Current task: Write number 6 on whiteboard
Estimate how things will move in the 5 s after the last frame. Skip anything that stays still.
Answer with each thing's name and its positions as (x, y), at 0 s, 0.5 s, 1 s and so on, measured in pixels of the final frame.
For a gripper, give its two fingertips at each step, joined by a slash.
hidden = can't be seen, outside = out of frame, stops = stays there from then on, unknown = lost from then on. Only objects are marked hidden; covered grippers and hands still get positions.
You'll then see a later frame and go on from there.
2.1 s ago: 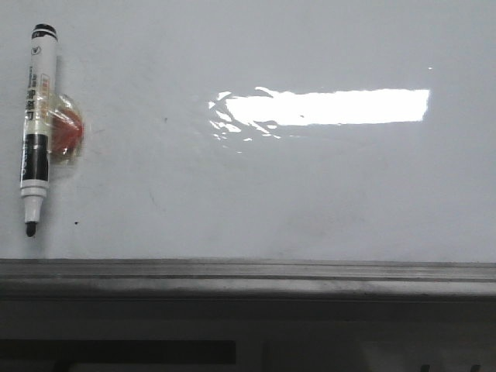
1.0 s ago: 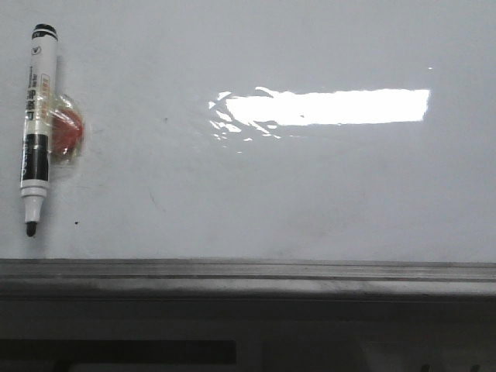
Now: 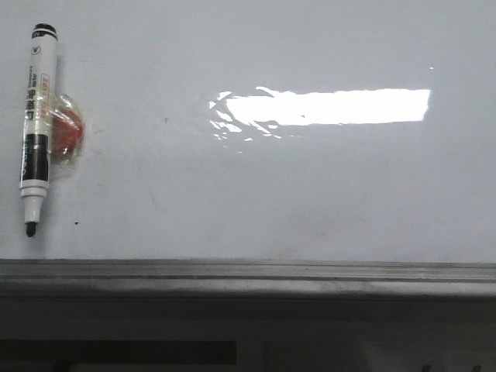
whiteboard marker with taped red magnet: (39, 128) (39, 128) (39, 128) (39, 128) (39, 128) (40, 127) (47, 122) (55, 118) (66, 111) (61, 103) (65, 102)
left gripper: outside outside outside outside outside outside outside outside (84, 181)/(80, 163) (71, 183)/(71, 162) (52, 197)/(58, 172)

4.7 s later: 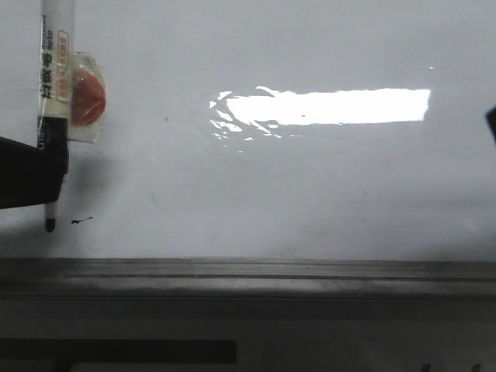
whiteboard marker with taped red magnet: (57, 96) (71, 106) (73, 111) (76, 119) (95, 98) (173, 18) (202, 56) (166, 55) (111, 29) (70, 52) (69, 60)
left gripper: (60, 184)/(65, 161) (47, 205)/(53, 180) (48, 211)/(56, 184) (55, 224)/(46, 175) (60, 234)/(39, 167) outside outside outside outside (86, 134)/(71, 101) (82, 135)/(71, 106)
right gripper: (487, 118)/(494, 139) (122, 87)/(248, 84) (5, 28)/(150, 33) (25, 49)/(125, 52) (42, 65)/(105, 68) outside (184, 39)/(229, 46) outside outside outside (31, 0)/(159, 25)

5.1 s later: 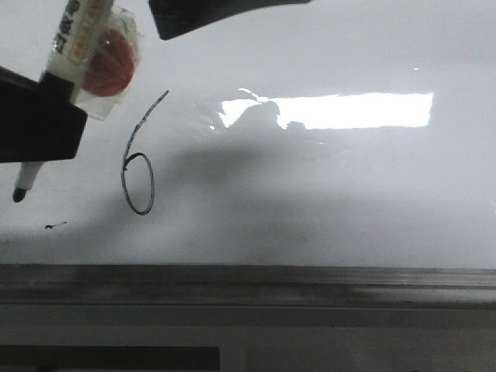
whiteboard marker with taped red magnet: (69, 61) (41, 119) (33, 130) stops
left gripper: (81, 135)/(71, 107) (64, 167)/(54, 152) (72, 174)/(42, 170) outside outside outside outside outside outside outside outside
right gripper: (31, 0)/(159, 25) (19, 0)/(187, 43) (18, 5)/(194, 50) outside outside outside outside outside outside outside outside

